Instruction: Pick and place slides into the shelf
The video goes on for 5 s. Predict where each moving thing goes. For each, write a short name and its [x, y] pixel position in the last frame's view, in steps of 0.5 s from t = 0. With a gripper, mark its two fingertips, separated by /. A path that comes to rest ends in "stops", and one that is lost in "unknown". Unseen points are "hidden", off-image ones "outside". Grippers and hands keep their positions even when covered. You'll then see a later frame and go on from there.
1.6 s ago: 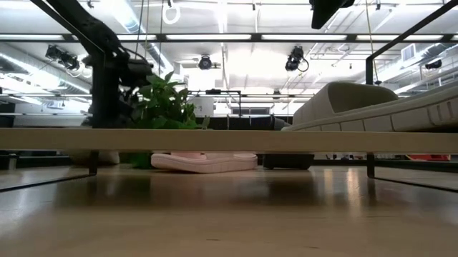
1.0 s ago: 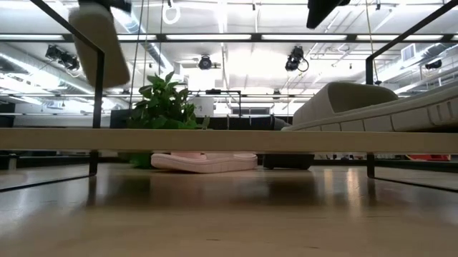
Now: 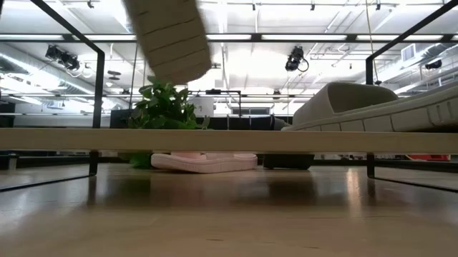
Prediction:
beige slide sandal: [167, 18] [212, 26] [248, 34] [250, 43] [245, 54] [245, 56] [248, 56] [255, 63] [261, 71] [271, 79] [287, 90]
wooden shelf with black frame: [233, 114] [233, 114] [233, 114] [232, 114] [223, 115] [223, 115] [225, 115] [229, 116] [234, 117] stops
robot's left gripper: [177, 20]/[177, 19] [222, 30]/[222, 30] [250, 37]/[251, 37] [239, 58]/[239, 58] [232, 87]/[233, 87] [234, 87]/[234, 87] [248, 95]/[249, 95] [260, 100]/[261, 100] [265, 99]/[266, 99] [275, 96]/[276, 96] [277, 95]/[283, 95]

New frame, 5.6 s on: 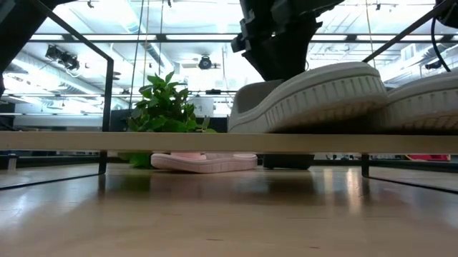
robot's left gripper: [281, 93]/[297, 93] [266, 97]/[278, 98] [278, 93]/[294, 90] [274, 49]/[295, 32] [255, 29]/[268, 18] [262, 51]/[272, 43] [247, 54]/[255, 46] [198, 46]/[203, 38] [186, 48]/[189, 41] [186, 51]/[190, 45] [190, 49]/[195, 43]
robot's right gripper: outside outside outside outside outside outside [323, 14]/[323, 21] [269, 46]/[272, 52] [245, 67]/[248, 72] [246, 87]/[250, 91] [239, 108]/[245, 115]

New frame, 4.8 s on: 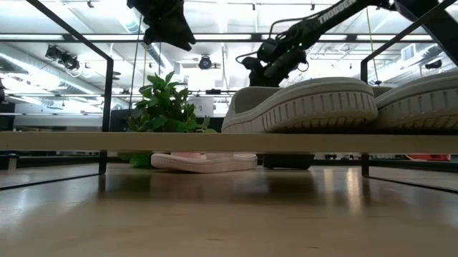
pink slide sandal: [243, 148] [243, 148] [243, 148] [243, 148] [243, 148] [243, 148] [243, 148] [243, 148] [243, 147] [248, 131] [259, 109]
robot's right gripper: [242, 102]/[247, 107] [230, 112]/[239, 122] [234, 124]/[244, 131] [235, 128]/[246, 136] [232, 136]/[244, 144] [233, 138]/[244, 145] [234, 141]/[245, 148] [231, 143]/[237, 148] [237, 144]/[237, 144] [249, 124]/[249, 124] [267, 92]/[267, 92]

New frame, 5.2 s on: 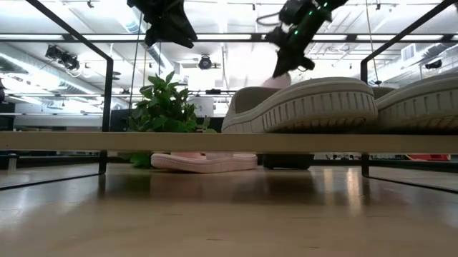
pink slide sandal: [263, 100] [266, 69] [256, 46] [251, 29] [259, 7] [265, 0] hidden hidden hidden hidden hidden
robot's left gripper: [193, 46]/[196, 39] [189, 49]/[193, 42] [185, 53]/[189, 46] [177, 56]/[181, 48] [185, 33]/[191, 22] [206, 5]/outside outside outside outside outside outside
robot's right gripper: [273, 76]/[273, 76] [272, 38]/[272, 38] [264, 10]/[264, 10] outside outside outside outside outside outside outside outside

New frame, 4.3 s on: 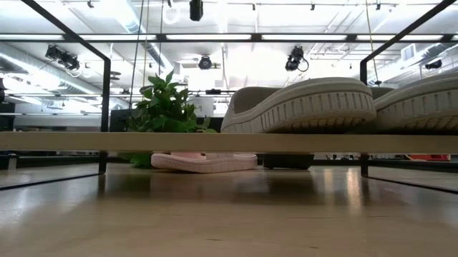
pink slide sandal: hidden hidden hidden hidden hidden [192, 0] hidden [204, 0] [213, 0] [233, 0] [247, 0]
robot's left gripper: outside outside outside outside outside [132, 4]/outside outside outside outside [160, 15]/outside [159, 10]/outside
robot's right gripper: outside outside outside outside outside outside outside/[176, 7] outside outside [191, 0]/[193, 8] outside

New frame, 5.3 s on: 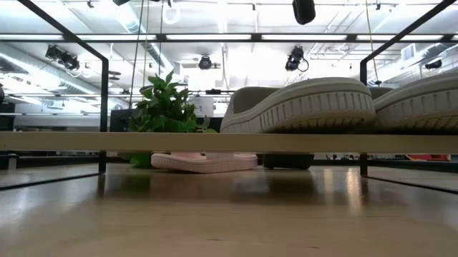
pink slide sandal: hidden [157, 0] [125, 15] [97, 29] [73, 35] [68, 34] [68, 34] [69, 36] [73, 45] [78, 53] [76, 62]
robot's right gripper: outside [194, 9]/[198, 16] [172, 51]/[177, 57] [164, 60]/[169, 66] [143, 77]/[149, 84] [139, 72]/[144, 79] [139, 70]/[144, 77] [138, 73]/[144, 80] [139, 75]/[145, 82] [140, 77]/[146, 84] [137, 88]/[143, 94]

